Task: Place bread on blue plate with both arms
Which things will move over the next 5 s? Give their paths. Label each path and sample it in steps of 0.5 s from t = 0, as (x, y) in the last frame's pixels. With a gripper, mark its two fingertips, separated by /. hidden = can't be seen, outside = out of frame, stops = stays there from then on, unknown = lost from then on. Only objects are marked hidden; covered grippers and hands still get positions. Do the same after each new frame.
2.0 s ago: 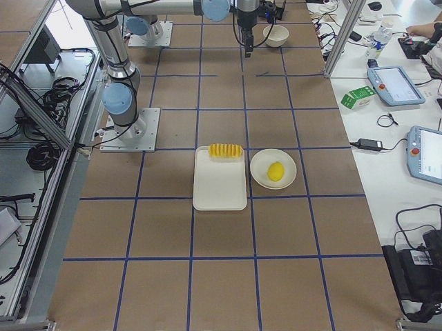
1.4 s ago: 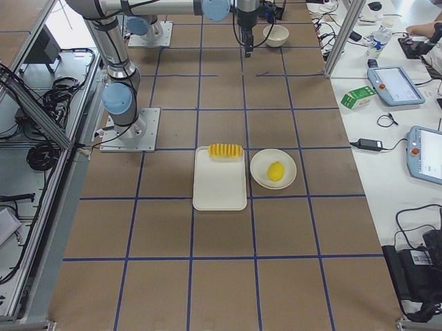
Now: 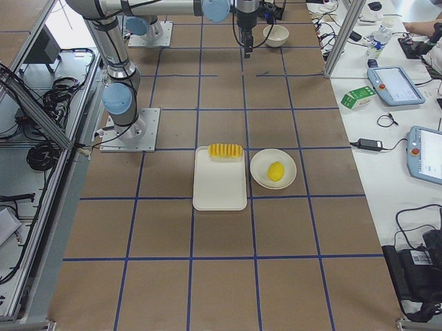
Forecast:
robot's right gripper: (244, 43)/(247, 58) (244, 43)/(247, 58) (244, 43)/(247, 57) (244, 43)/(247, 57) (244, 43)/(247, 57) (244, 43)/(247, 57) (244, 55)/(247, 70) (236, 109)/(239, 126) (226, 138)/(227, 154) (224, 141)/(225, 158) (224, 147)/(224, 156)

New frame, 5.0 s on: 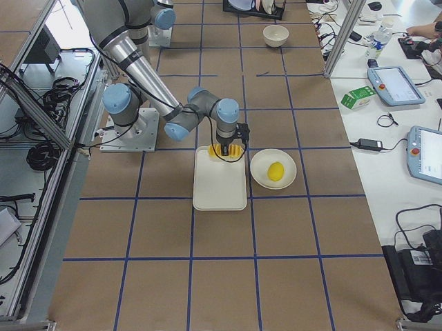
yellow ridged bread: (225, 150) (229, 149) (234, 137) (242, 117) (244, 102) (246, 86) (246, 77) (245, 71) (243, 71) stops
blue plate: (241, 3) (241, 2) (241, 1) (241, 1) hidden hidden hidden hidden hidden (239, 68) (240, 73)
robot's left gripper: outside outside outside outside outside outside outside (239, 13)/(239, 13) (238, 43)/(238, 43) (240, 56)/(240, 56) (246, 54)/(246, 56)
robot's right gripper: (224, 147)/(224, 156) (227, 149)/(227, 152) (232, 141)/(232, 144) (241, 117)/(241, 119) (246, 99)/(246, 101) (246, 86)/(246, 88) (245, 75)/(245, 77) (244, 71)/(244, 73) (242, 70)/(242, 72) (239, 71)/(240, 73) (238, 73)/(238, 75)

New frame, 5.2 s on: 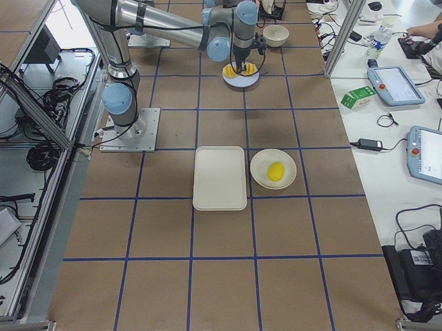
robot's left gripper: (248, 47)/(248, 52) (235, 22)/(235, 30) (229, 4)/(230, 12) outside/(229, 7) outside/(229, 1) outside outside stops
robot's right gripper: (238, 71)/(239, 73) (240, 68)/(241, 70) (242, 67)/(242, 69) (238, 64)/(242, 73) (244, 56)/(251, 69) (252, 56)/(258, 69) (253, 48)/(257, 62) (252, 48)/(255, 62) stops

